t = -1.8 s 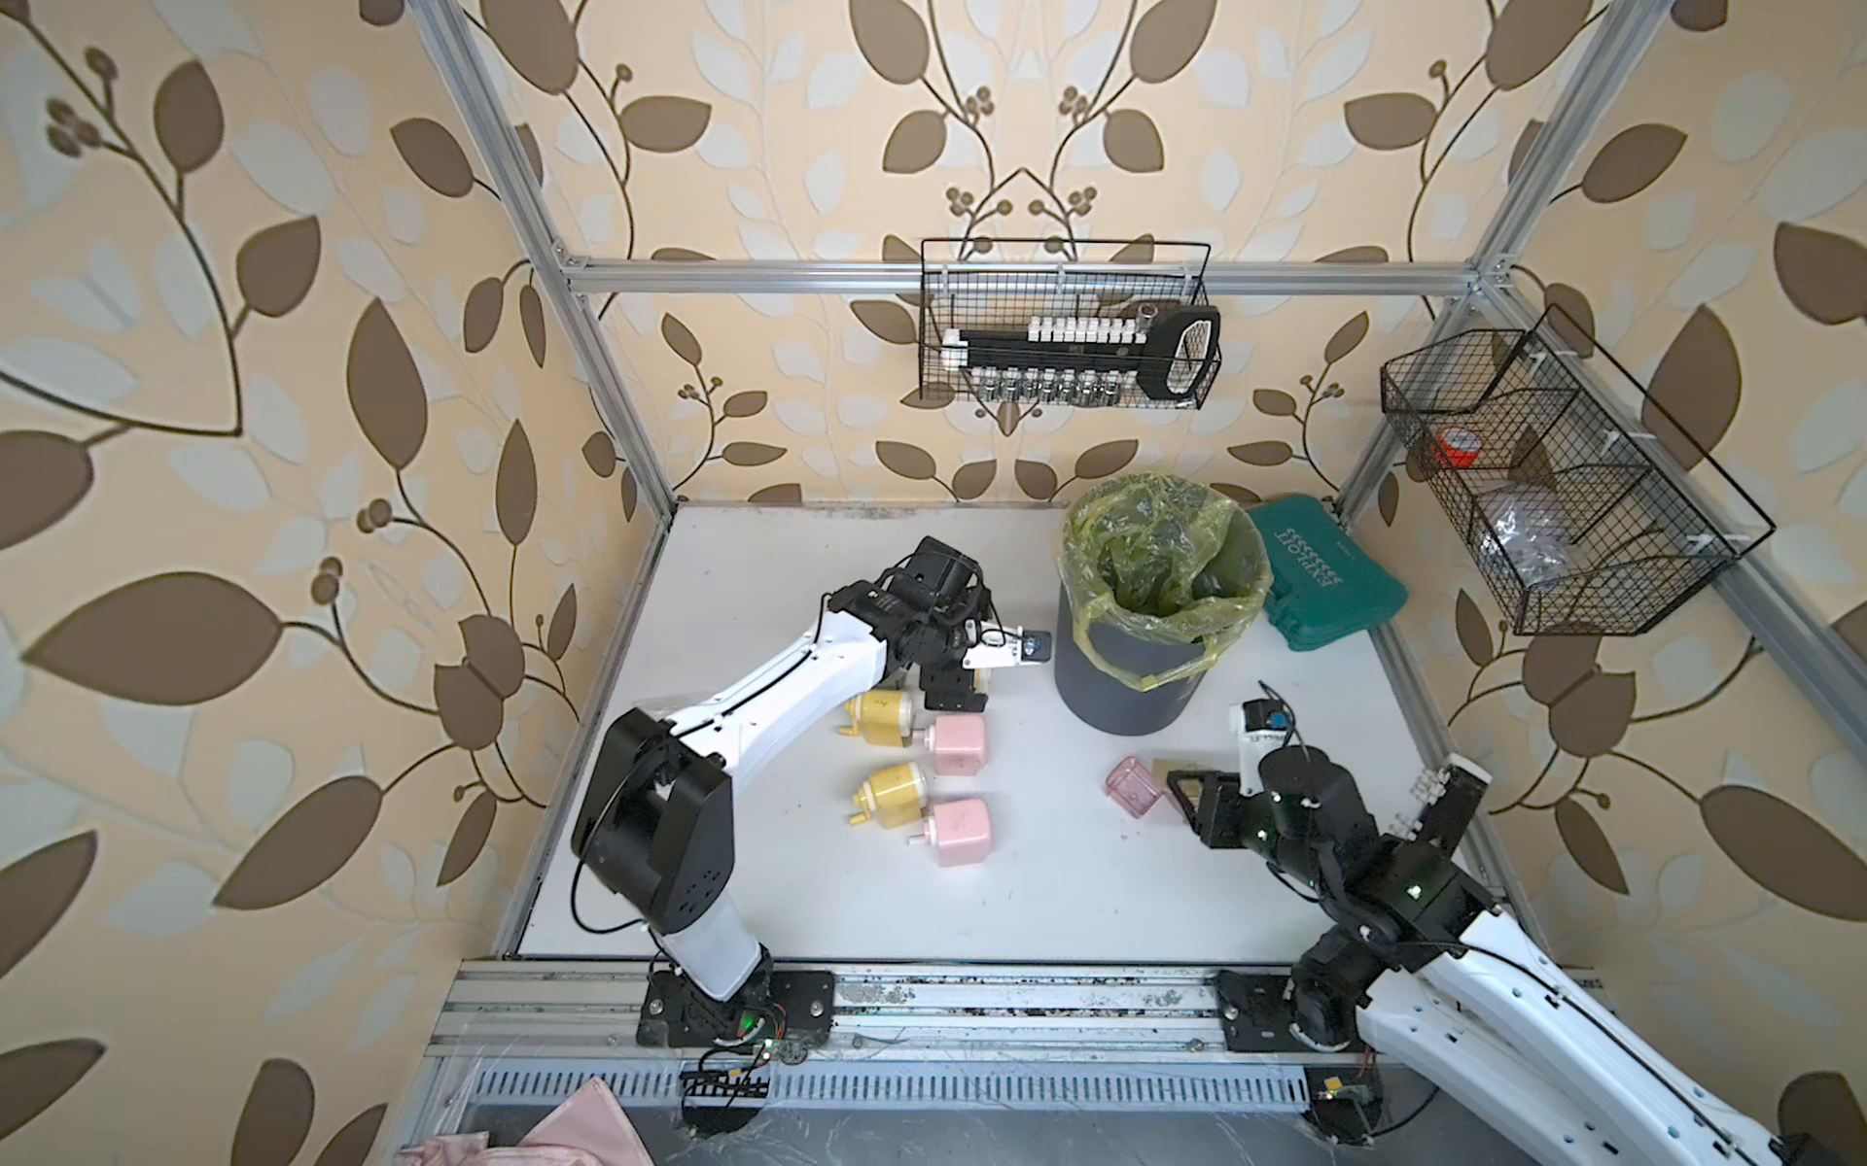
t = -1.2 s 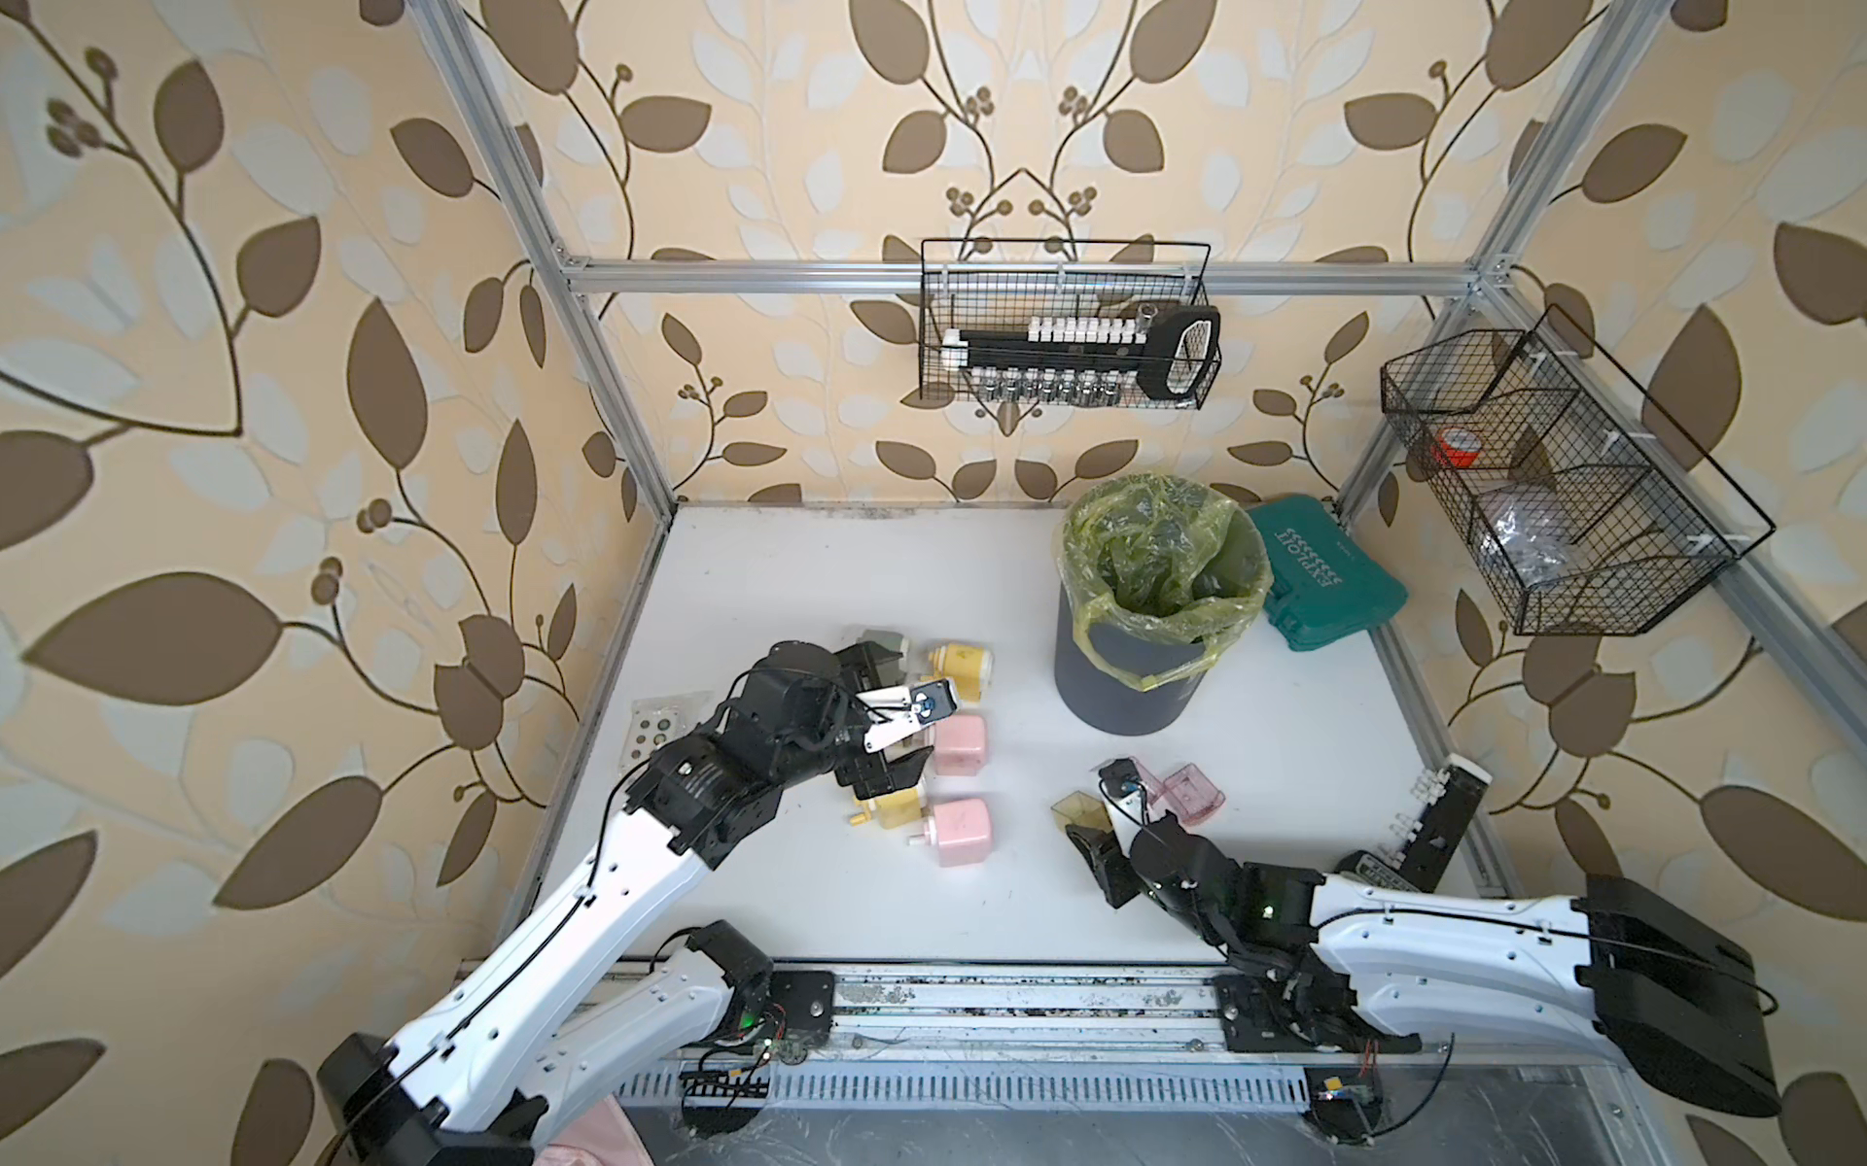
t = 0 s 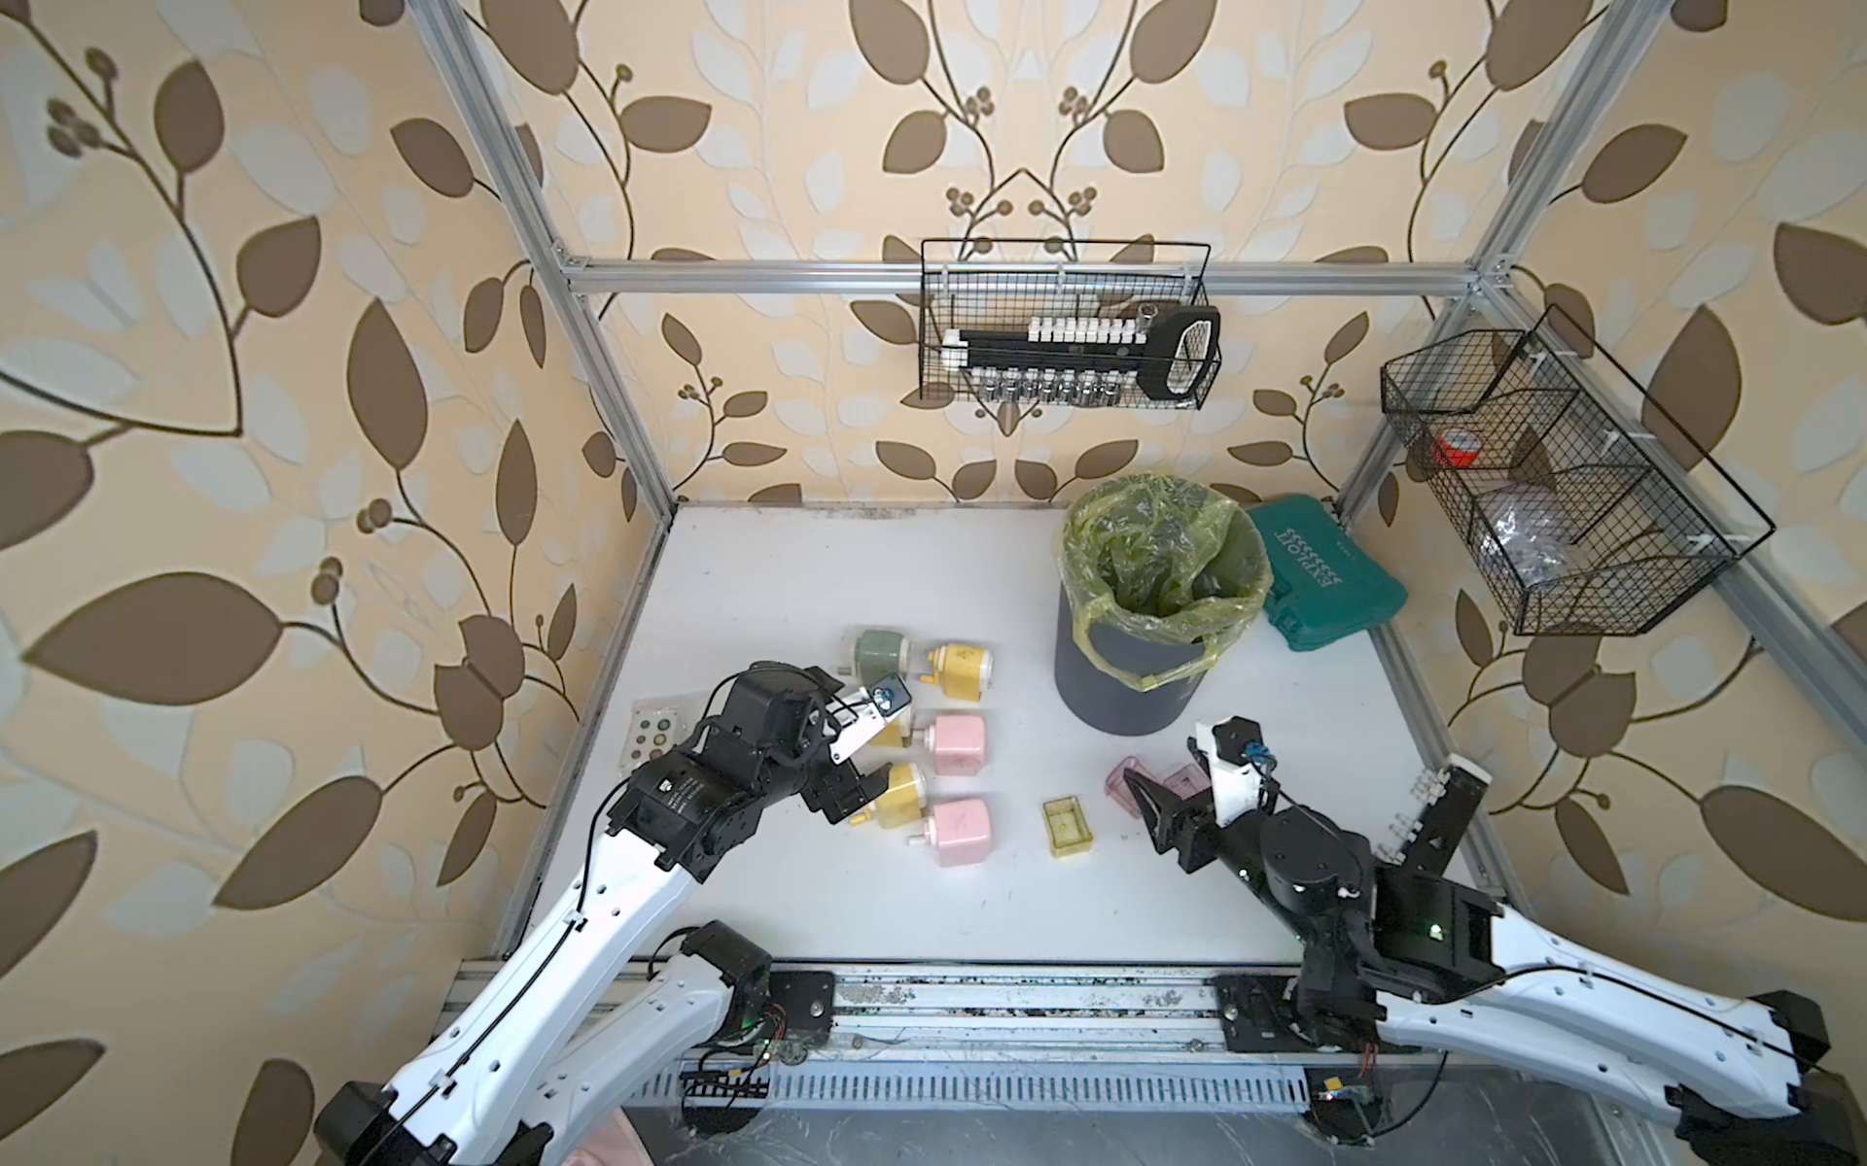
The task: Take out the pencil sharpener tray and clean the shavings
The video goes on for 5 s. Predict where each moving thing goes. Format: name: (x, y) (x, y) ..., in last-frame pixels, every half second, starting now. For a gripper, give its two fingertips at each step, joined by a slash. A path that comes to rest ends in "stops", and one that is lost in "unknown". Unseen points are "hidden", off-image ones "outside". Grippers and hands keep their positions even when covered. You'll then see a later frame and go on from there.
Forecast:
yellow pencil sharpener: (890, 796) (890, 796) (890, 796) (890, 796) (890, 796) (890, 796) (888, 793) (900, 802) (928, 827) (949, 844) (956, 842)
left gripper: (887, 781)/(855, 697) (884, 828)/(875, 758) (896, 816)/(887, 761) (902, 813)/(890, 764) (903, 811)/(890, 768) (904, 810)/(890, 770) (900, 809)/(888, 767) (906, 820)/(900, 775) (929, 848)/(930, 799) (947, 868)/(952, 815) (956, 866)/(959, 813)
right gripper: (1123, 772)/(1187, 749) (1164, 784)/(1228, 764) (1197, 784)/(1264, 755) (1208, 781)/(1275, 755) (1208, 781)/(1275, 755) (1208, 781)/(1275, 755) (1201, 784)/(1267, 754) (1152, 806)/(1208, 757) (1065, 847)/(1104, 768) (996, 882)/(1021, 783) (983, 892)/(1003, 807)

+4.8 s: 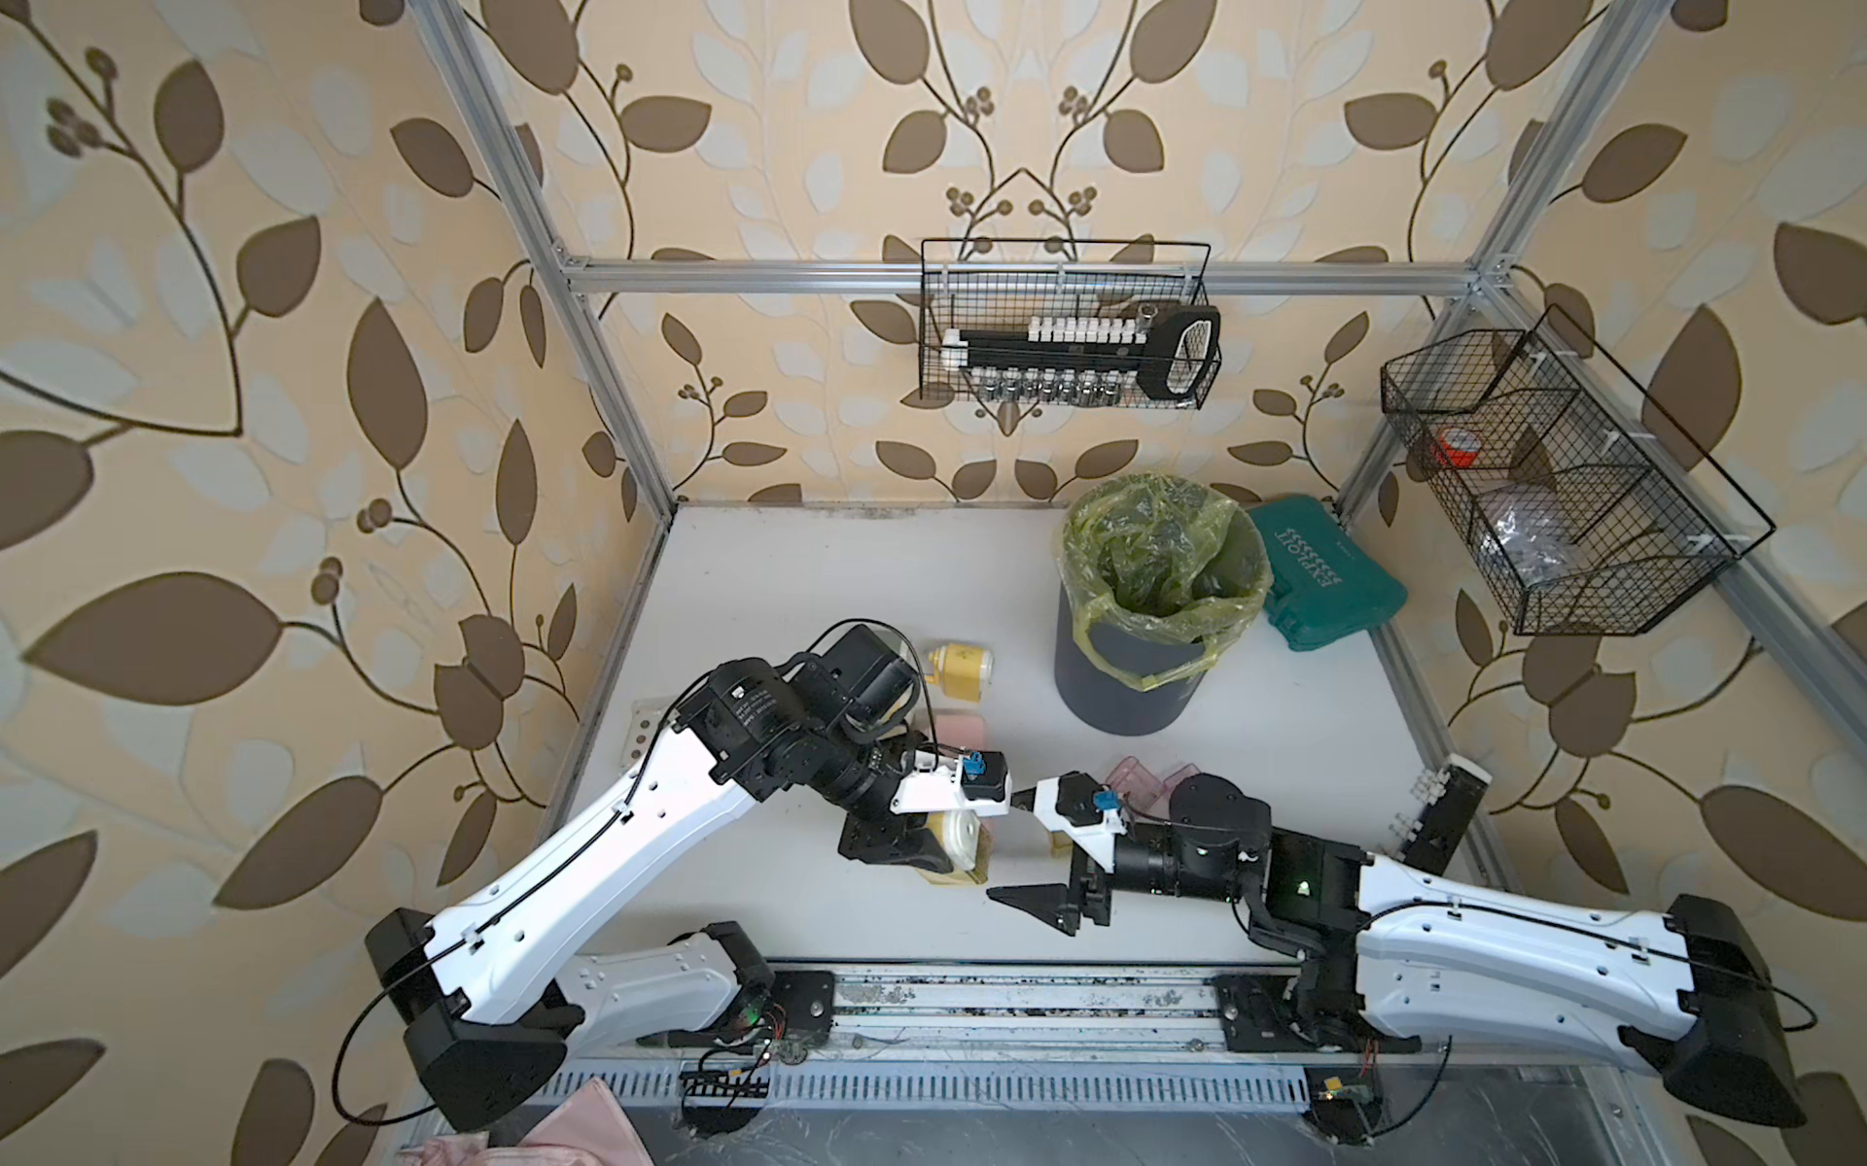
right gripper: (986, 892)/(1009, 799) (980, 892)/(995, 816) (980, 877)/(995, 822) (978, 877)/(993, 822) (977, 877)/(992, 822) (980, 870)/(993, 818) (984, 858)/(994, 811) (989, 850)/(997, 807) (992, 852)/(998, 811) (985, 862)/(994, 817) (979, 869)/(990, 821)

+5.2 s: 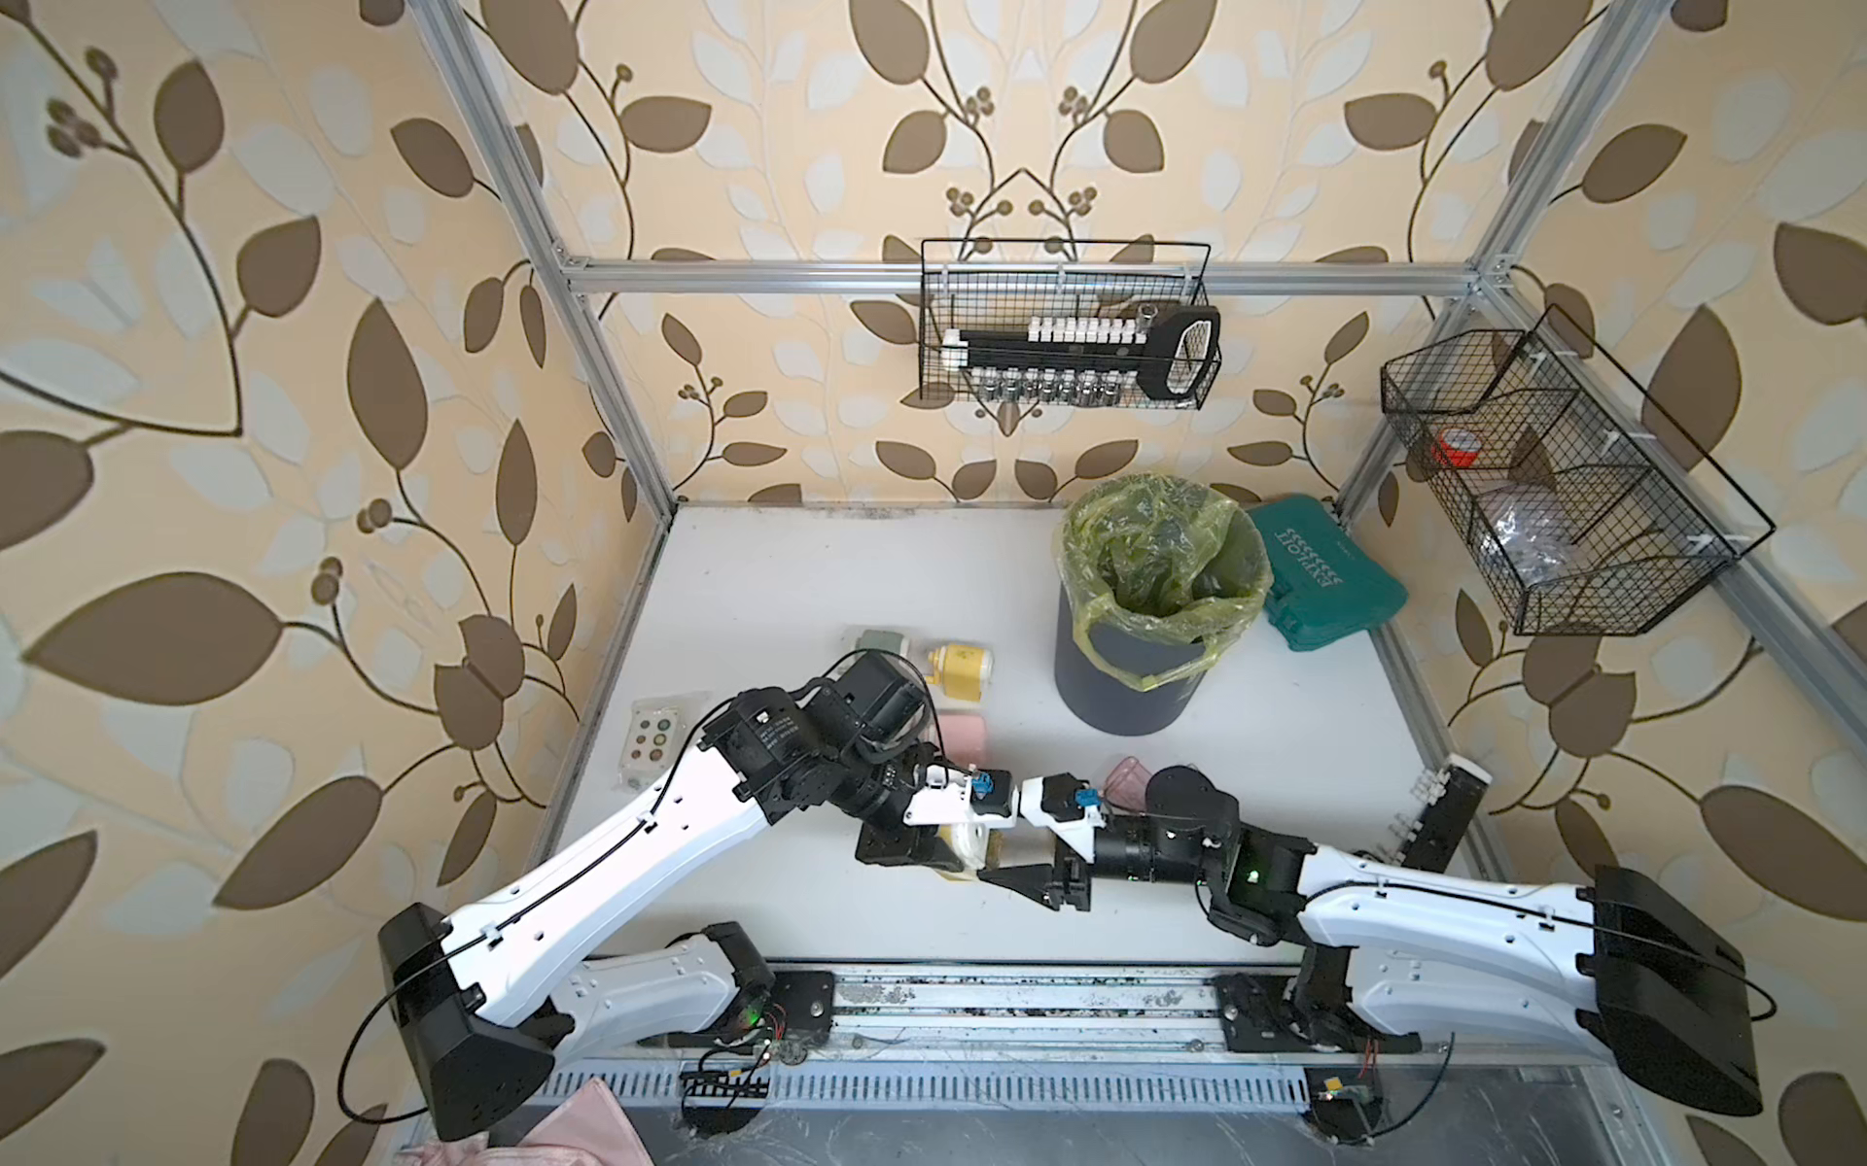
yellow pencil sharpener: (954, 840) (957, 837) (962, 838) (960, 840) (956, 842) (950, 842) (932, 838) (898, 842) (876, 848) stops
translucent yellow shavings tray: (974, 845) (978, 842) (984, 842) (990, 843) (998, 845) (1011, 841) (1022, 833) (1047, 741) (1114, 622) (1165, 545) (1144, 538)
left gripper: (957, 866)/(960, 813) (960, 863)/(963, 810) (966, 863)/(967, 810) (964, 865)/(966, 812) (957, 868)/(962, 815) (950, 869)/(955, 816) (932, 859)/(935, 809) (896, 861)/(899, 814) (873, 865)/(876, 822) stops
right gripper: (977, 872)/(989, 822) (977, 870)/(991, 822) (981, 869)/(995, 822) (989, 870)/(1004, 822) (999, 873)/(1014, 822) (1017, 868)/(1031, 815) (1026, 859)/(1043, 806) (1046, 768)/(1074, 722) (1116, 648)/(1131, 601) (1182, 573)/(1168, 518) (1172, 570)/(1160, 515)

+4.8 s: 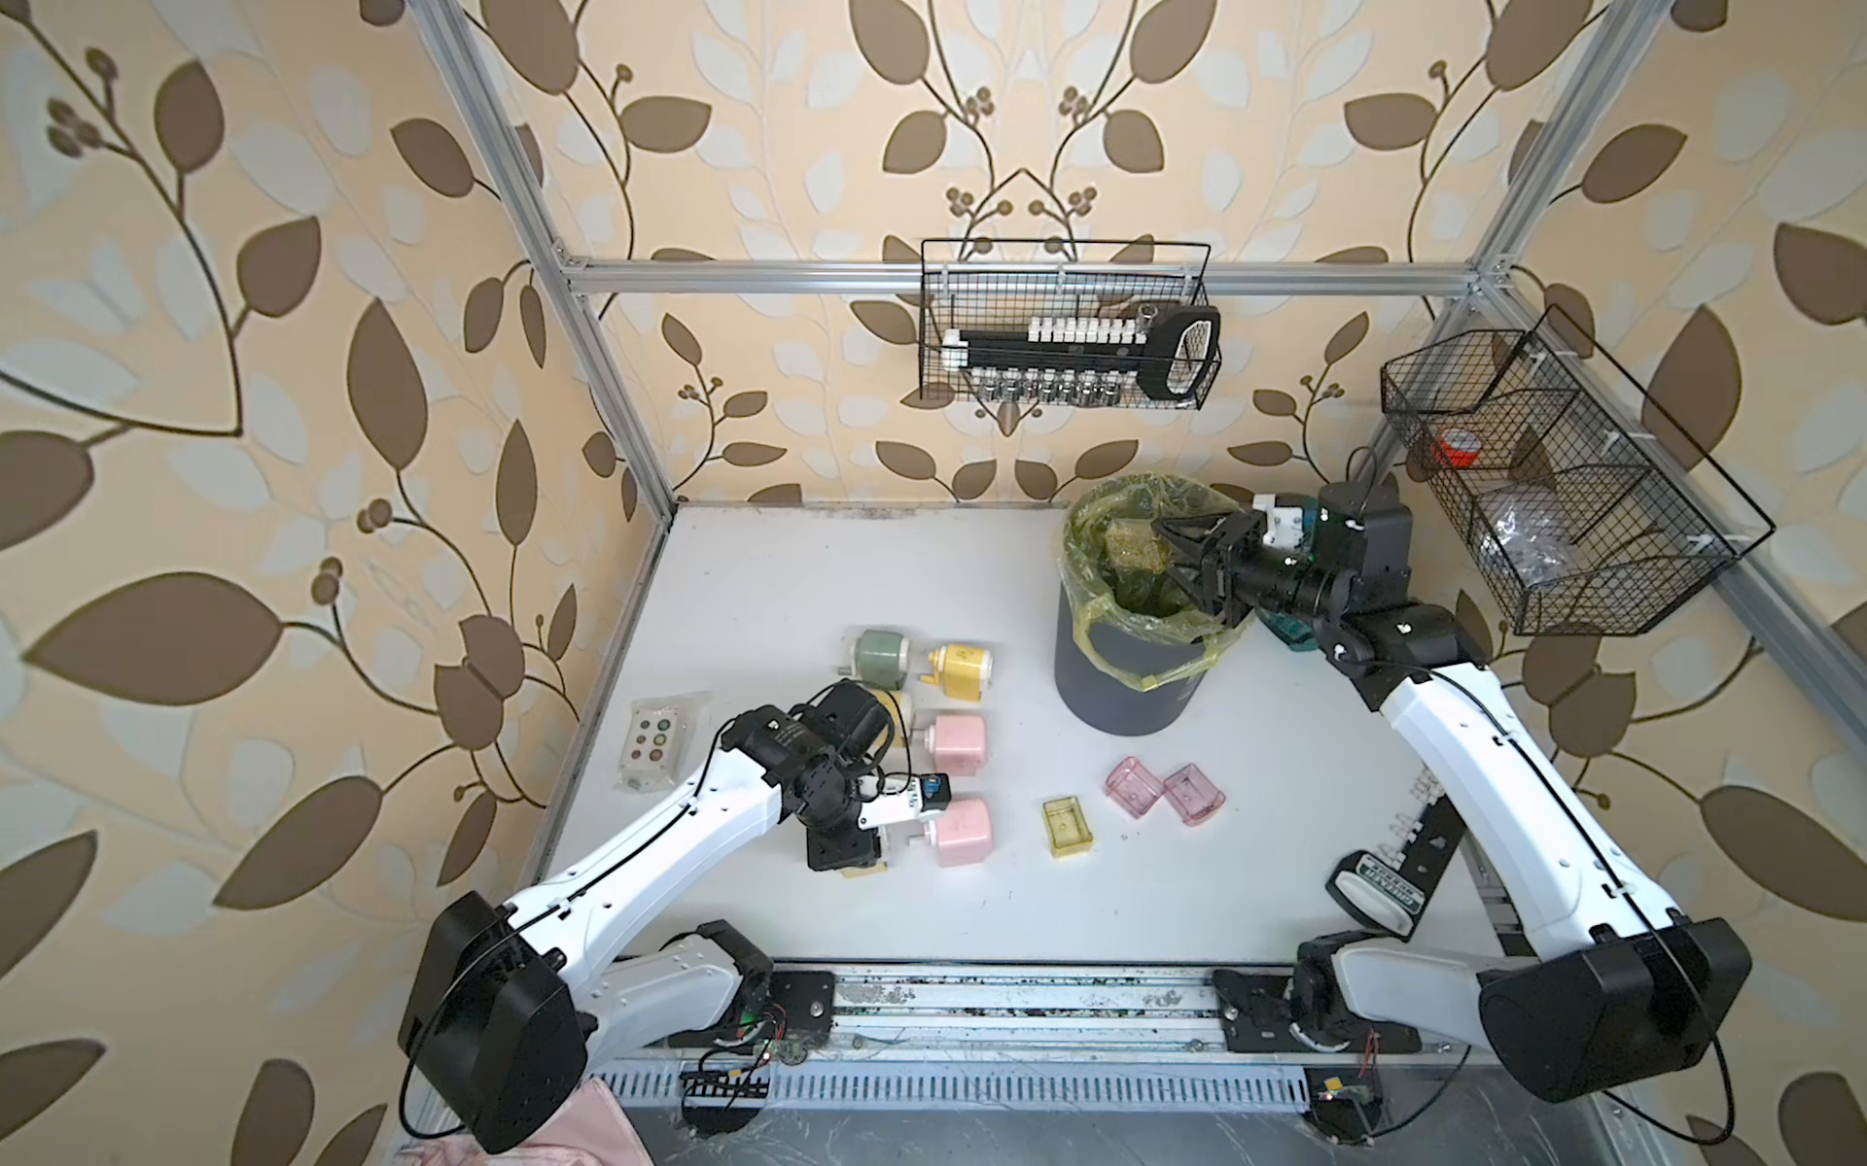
yellow pencil sharpener: (869, 845) (869, 845) (874, 840) (875, 840) (873, 831) (866, 819) stops
translucent yellow shavings tray: (1141, 545) (1149, 528) (1157, 528) (1155, 533) (1166, 543) (1186, 572) (1194, 643) (1198, 693) (1184, 744) (1151, 821) (1106, 886)
left gripper: (869, 863)/(872, 819) (869, 863)/(872, 819) (874, 858)/(877, 814) (875, 857)/(878, 813) (877, 849)/(877, 805) (873, 839)/(872, 793) (876, 827)/(872, 780) (878, 835)/(872, 776) (884, 840)/(870, 759) (884, 796)/(847, 694) (872, 775)/(814, 682)
right gripper: (1170, 574)/(1152, 522) (1176, 563)/(1173, 504) (1178, 563)/(1185, 507) (1173, 566)/(1184, 513) (1188, 570)/(1188, 520) (1212, 591)/(1205, 554) (1207, 657)/(1221, 635) (1205, 705)/(1229, 689) (1185, 751)/(1215, 735) (1143, 831)/(1176, 812) (1091, 904)/(1129, 880)

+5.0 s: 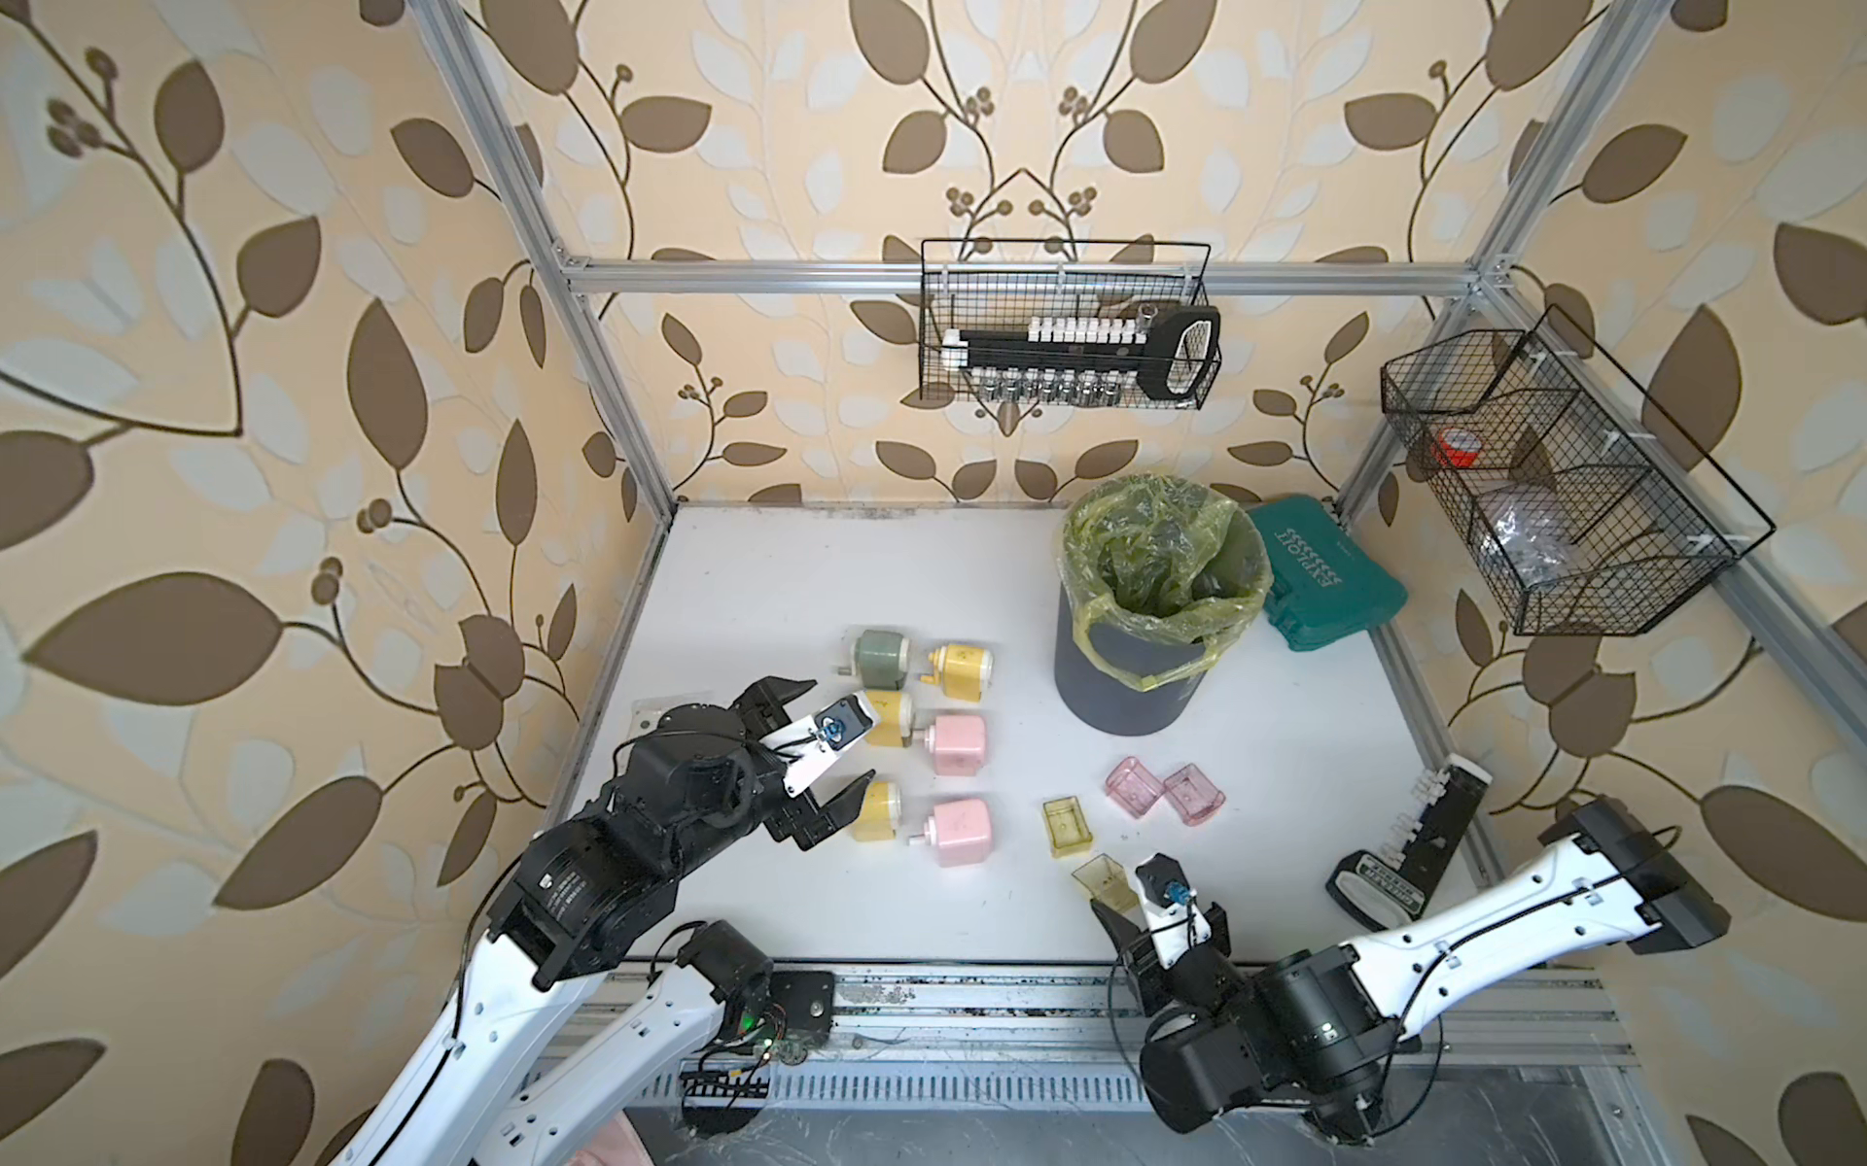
translucent yellow shavings tray: (1106, 886) (1119, 907) (1116, 905) (1077, 933) (1085, 933) (1111, 933) stops
left gripper: (872, 775)/(814, 682) (869, 784)/(811, 696) (866, 788)/(809, 705) (863, 799)/(802, 715) (861, 790)/(800, 708) (863, 790)/(802, 708) (866, 799)/(808, 714) (877, 792)/(816, 708) (897, 776)/(849, 697) (901, 734)/(872, 672) (890, 695)/(874, 650)
right gripper: (1091, 904)/(1129, 880) (1106, 927)/(1144, 908) (1106, 924)/(1144, 897) (1062, 960)/(1101, 930) (1071, 964)/(1111, 932) (1100, 962)/(1138, 930) (1079, 968)/(1149, 912) (1077, 893)/(1149, 858) (1097, 791)/(1169, 767) (1135, 761)/(1204, 731) (1171, 788)/(1238, 747)

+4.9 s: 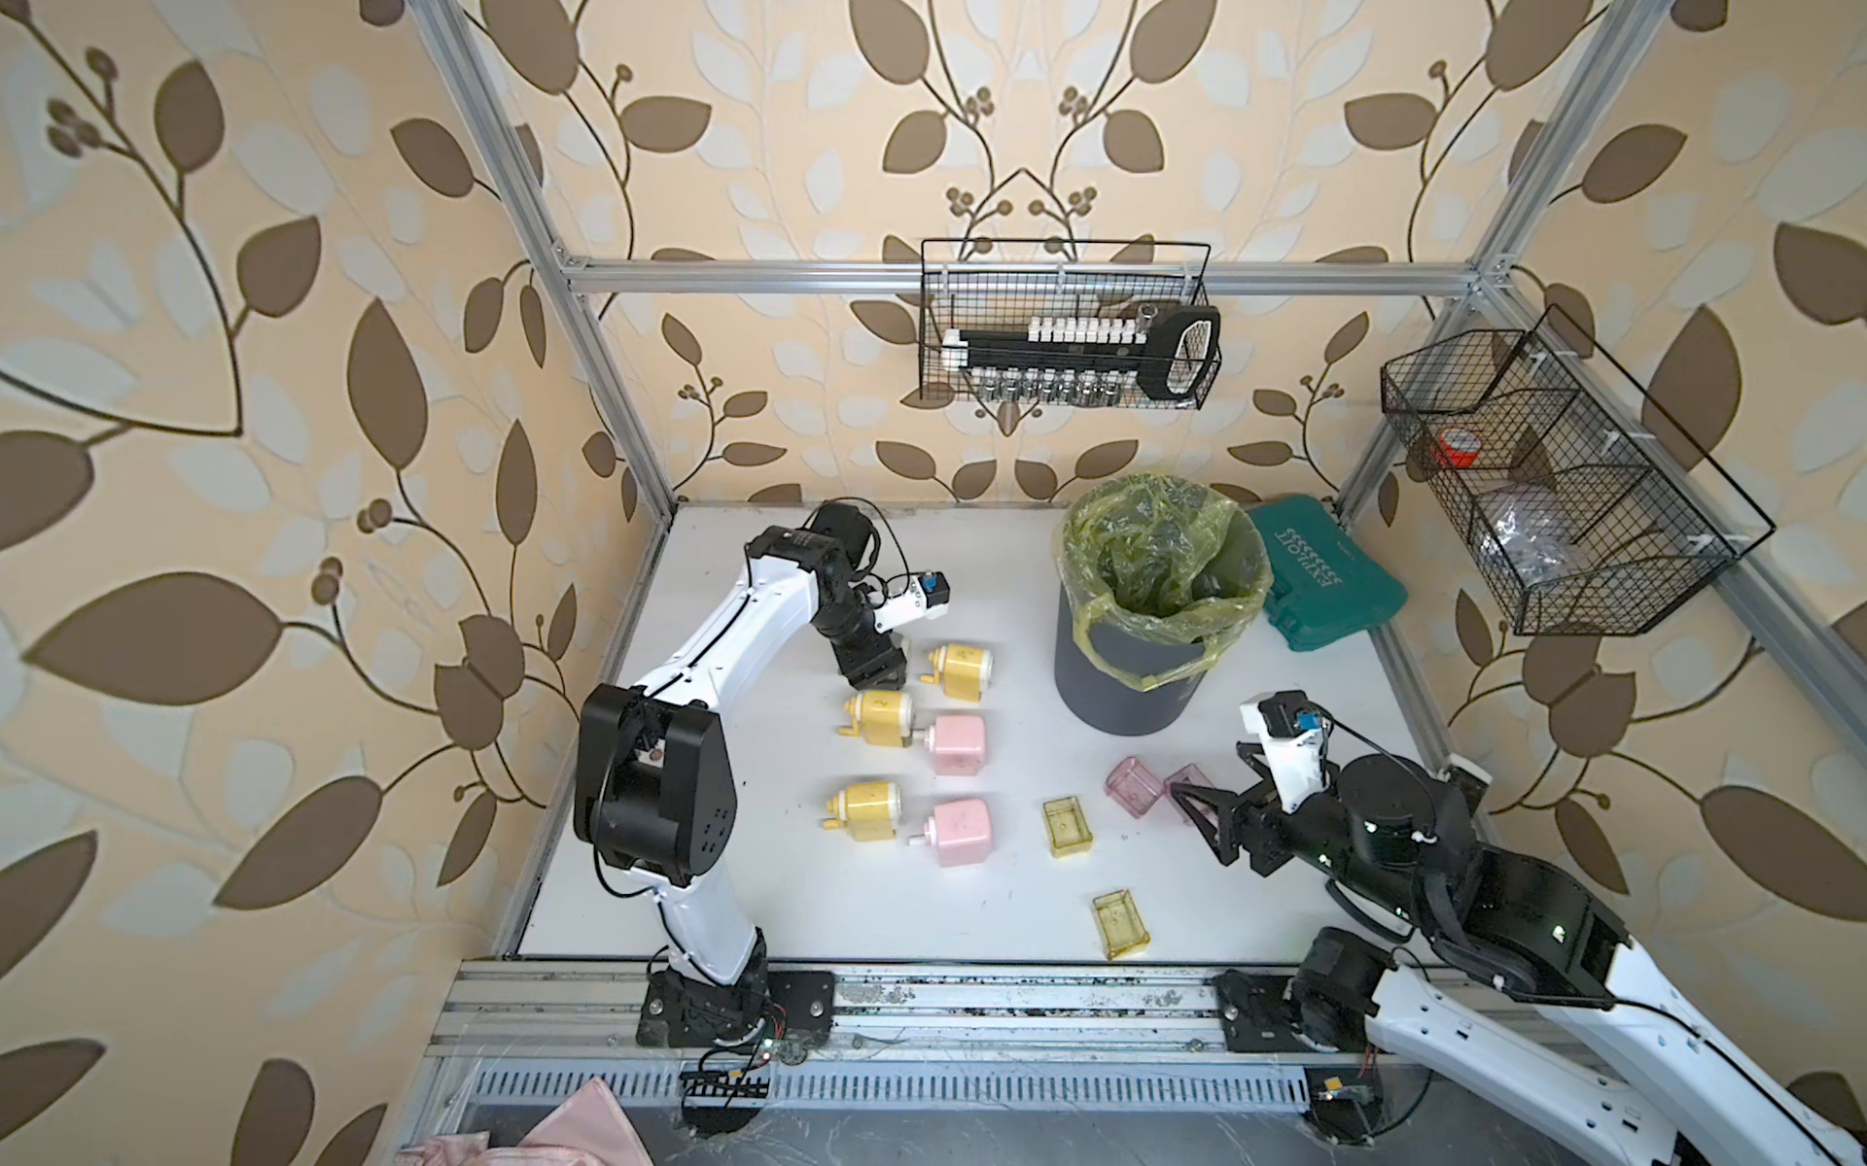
yellow pencil sharpener: (878, 717) (878, 717) (878, 717) (878, 717) (875, 720) (896, 717) (939, 761) (957, 770) (957, 776) (953, 781) (942, 781)
left gripper: (893, 688)/(875, 644) (872, 740)/(869, 688) (876, 735)/(873, 688) (881, 735)/(878, 694) (878, 737)/(878, 697) (894, 740)/(896, 692) (936, 787)/(939, 735) (957, 796)/(957, 743) (957, 805)/(957, 750) (953, 810)/(953, 755) (942, 810)/(942, 755)
right gripper: (1170, 787)/(1237, 746) (1178, 793)/(1243, 749) (1181, 793)/(1246, 752) (1181, 793)/(1246, 752) (1173, 796)/(1237, 749) (1106, 793)/(1160, 723) (1027, 840)/(1044, 735) (995, 857)/(1009, 758) (986, 806)/(1003, 747) (982, 824)/(997, 761) (971, 816)/(986, 758)

